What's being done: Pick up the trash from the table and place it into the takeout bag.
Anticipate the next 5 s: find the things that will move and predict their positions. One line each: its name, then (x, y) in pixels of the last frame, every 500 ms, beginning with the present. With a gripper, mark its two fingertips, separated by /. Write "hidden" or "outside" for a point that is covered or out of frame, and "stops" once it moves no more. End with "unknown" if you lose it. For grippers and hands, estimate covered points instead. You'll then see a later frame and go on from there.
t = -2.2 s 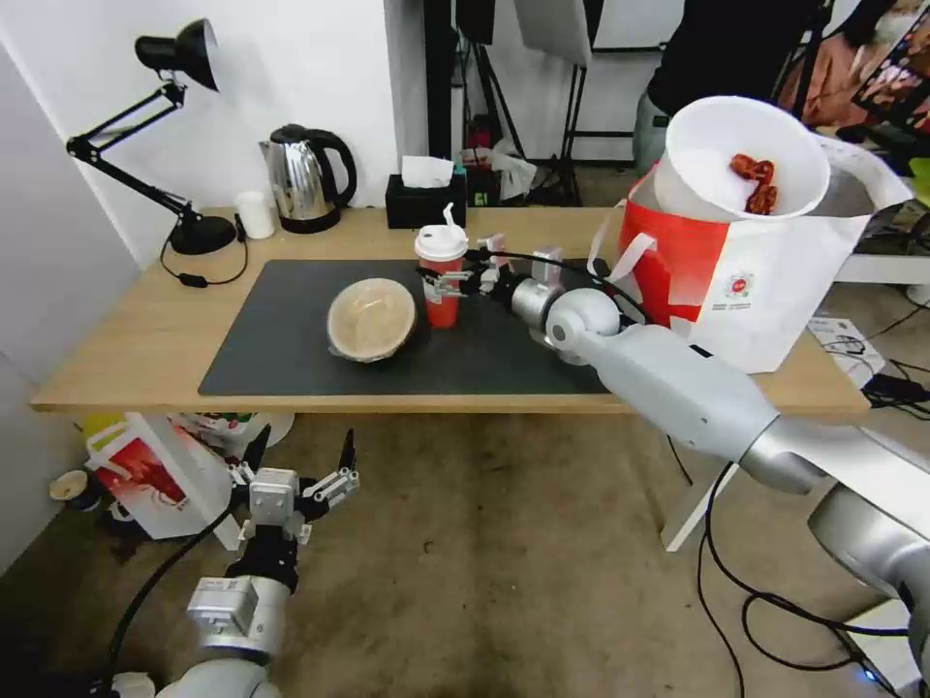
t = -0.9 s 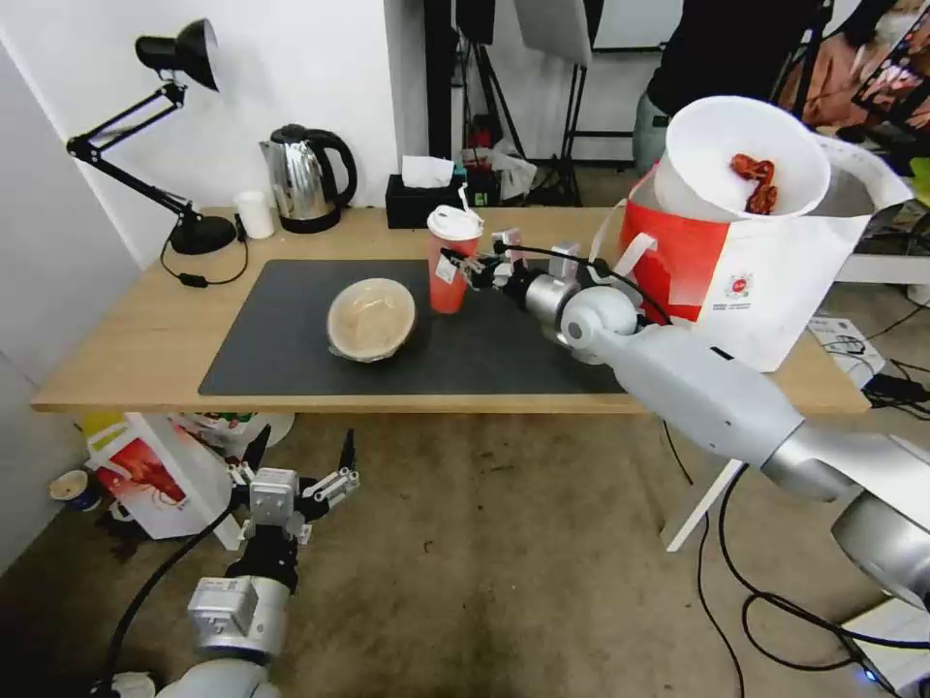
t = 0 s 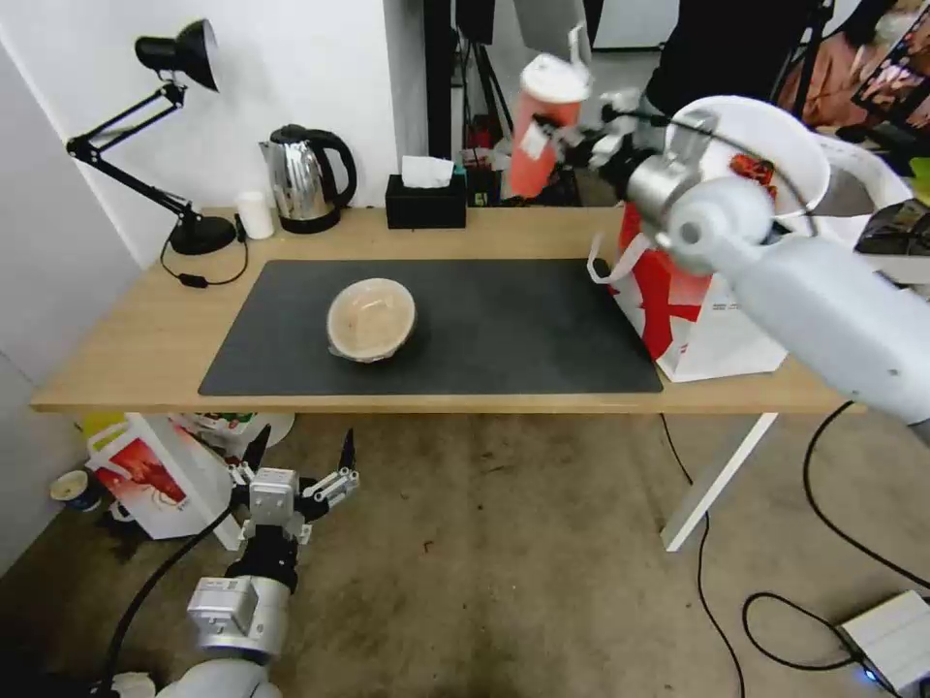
red drink cup with white lid: (545, 124) (678, 59) (757, 58) (756, 68) (751, 97) (755, 130) (752, 156) (738, 177) (728, 195) hidden hidden
right gripper: (532, 118)/(558, 106) (666, 50)/(695, 40) (745, 49)/(773, 40) (742, 58)/(771, 49) (737, 88)/(765, 79) (742, 122)/(769, 112) (740, 147)/(766, 137) (728, 168)/(753, 158) (719, 180)/(744, 169) (719, 188)/(754, 166) (723, 195)/(774, 156)

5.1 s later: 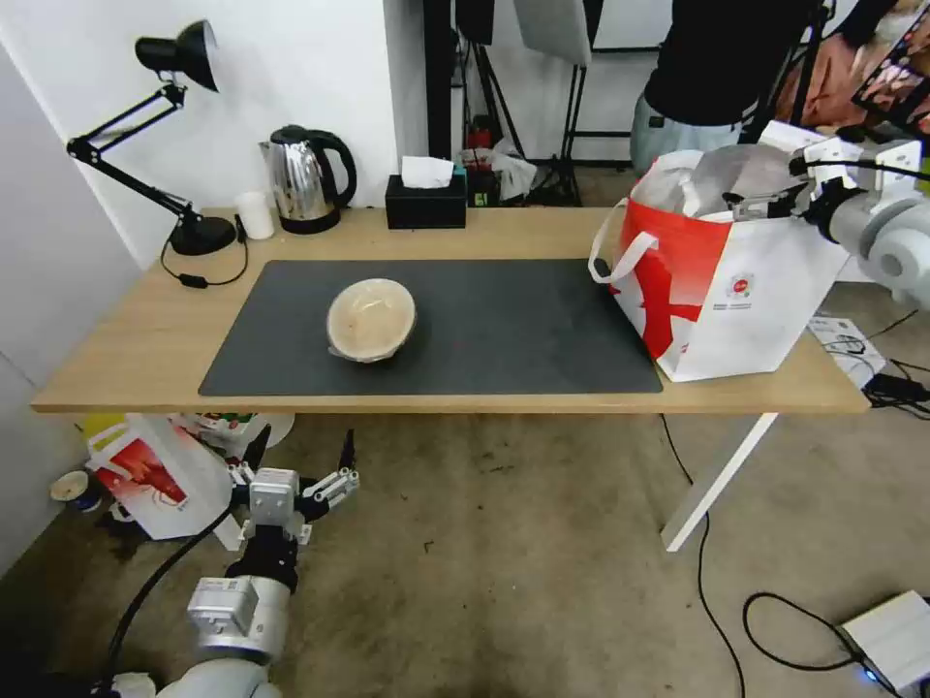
right gripper: (724, 196)/(777, 154) (751, 100)/(819, 70) (760, 33)/(861, 22) (714, 103)/(824, 101) (664, 211)/(766, 208) (629, 295)/(729, 287) (595, 378)/(692, 367) (571, 423)/(664, 407) (564, 438)/(657, 417) (573, 441)/(666, 429) (574, 439)/(667, 431)

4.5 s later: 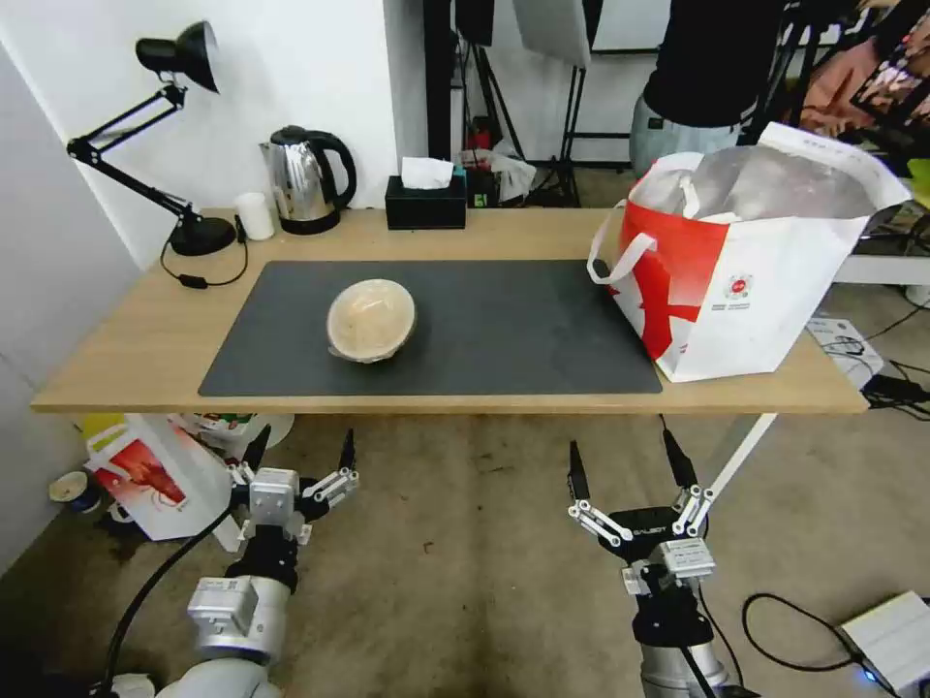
left gripper: (269, 425)/(350, 429) (269, 425)/(350, 429) (269, 425)/(350, 429) (269, 425)/(350, 429) (269, 425)/(350, 429) (269, 425)/(350, 429) (268, 423)/(350, 425) (235, 420)/(330, 404) (224, 423)/(318, 393) (233, 429)/(315, 391) (247, 429)/(316, 384)

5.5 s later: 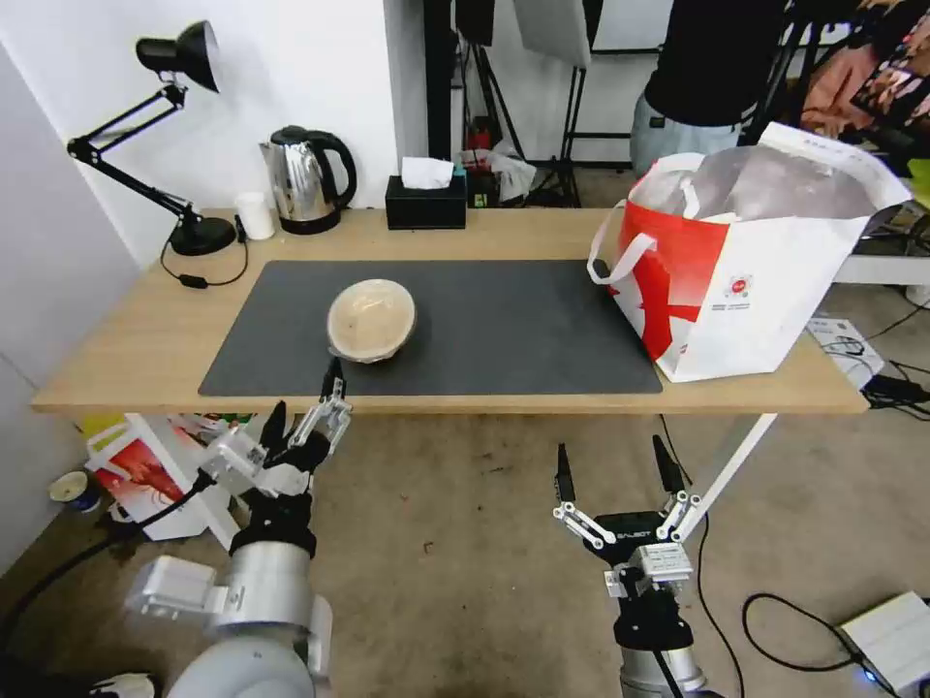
left gripper: (282, 401)/(336, 358) (315, 374)/(356, 330) (299, 332)/(334, 286) (282, 290)/(312, 242) (262, 288)/(289, 239) (259, 308)/(283, 263) (272, 329)/(296, 285) (288, 335)/(311, 291) (302, 339)/(325, 295) (311, 345)/(331, 302) (323, 345)/(343, 300)

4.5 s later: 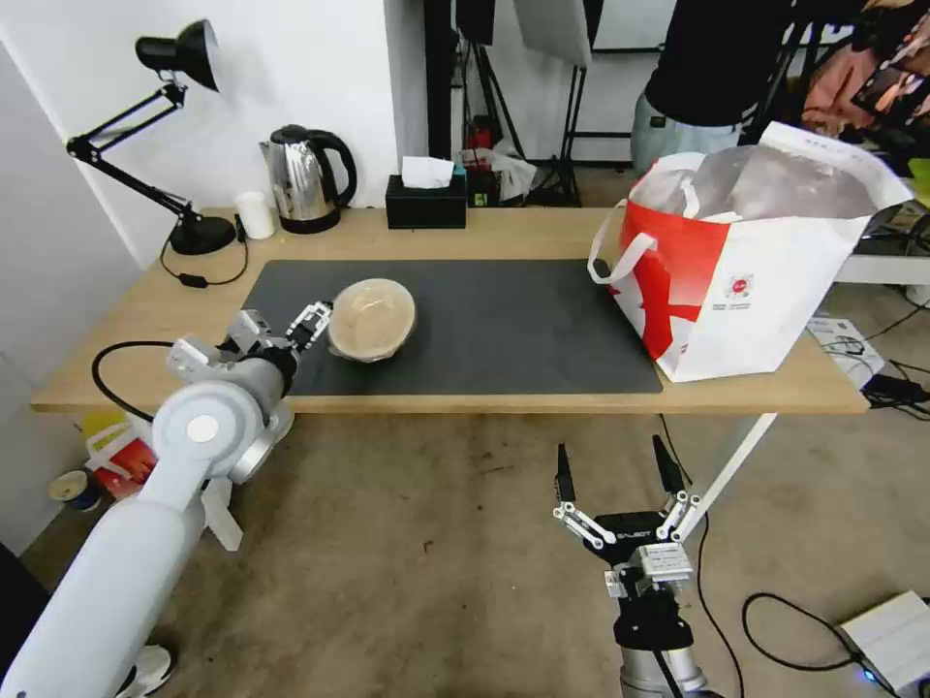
beige paper bowl: (371, 320) (371, 320) (371, 320) (371, 320) (371, 320) (376, 317) (391, 311) (385, 311) (379, 292) (401, 220) (476, 153)
left gripper: (311, 345)/(331, 302) (323, 345)/(343, 300) (337, 345)/(356, 300) (352, 345)/(371, 301) (360, 346)/(379, 304) (363, 342)/(377, 312) (365, 329)/(369, 323) (356, 334)/(359, 330) (349, 317)/(353, 313) (367, 248)/(370, 242) (437, 184)/(440, 179)

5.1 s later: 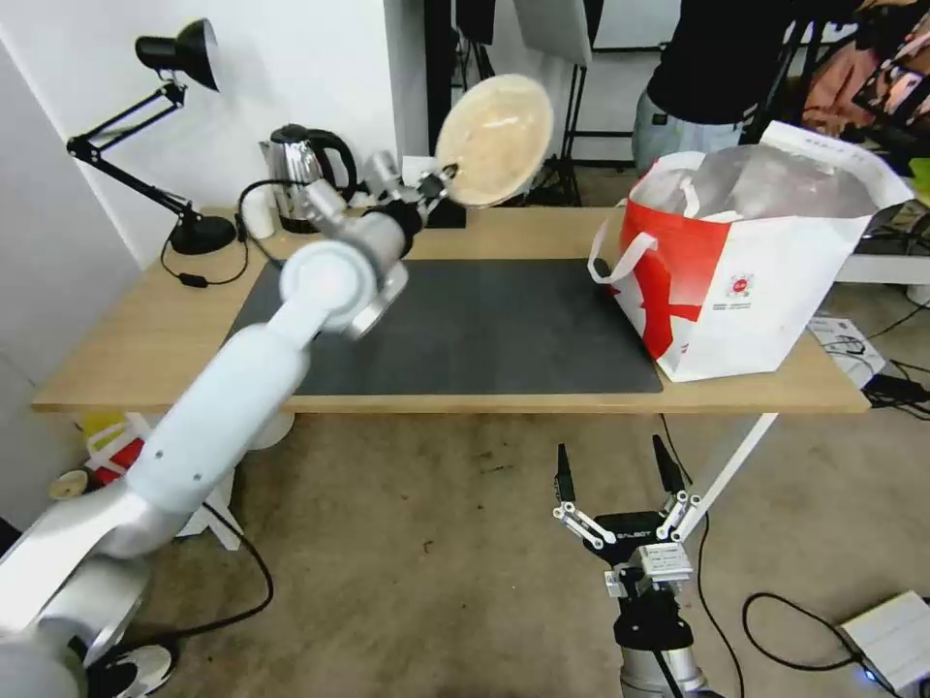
beige paper bowl: (494, 140) (553, 105) (611, 71) (658, 64) (671, 100) (675, 124) (692, 118) (710, 117) (717, 146) (718, 170) (713, 180)
left gripper: (453, 172)/(456, 167) (508, 136)/(511, 131) (563, 100)/(566, 96) (607, 90)/(610, 86) (622, 119)/(625, 115) (627, 139)/(630, 135) (642, 132)/(644, 128) (657, 130)/(660, 126) (664, 157)/(667, 153) (667, 178)/(670, 174) (664, 194)/(672, 182)

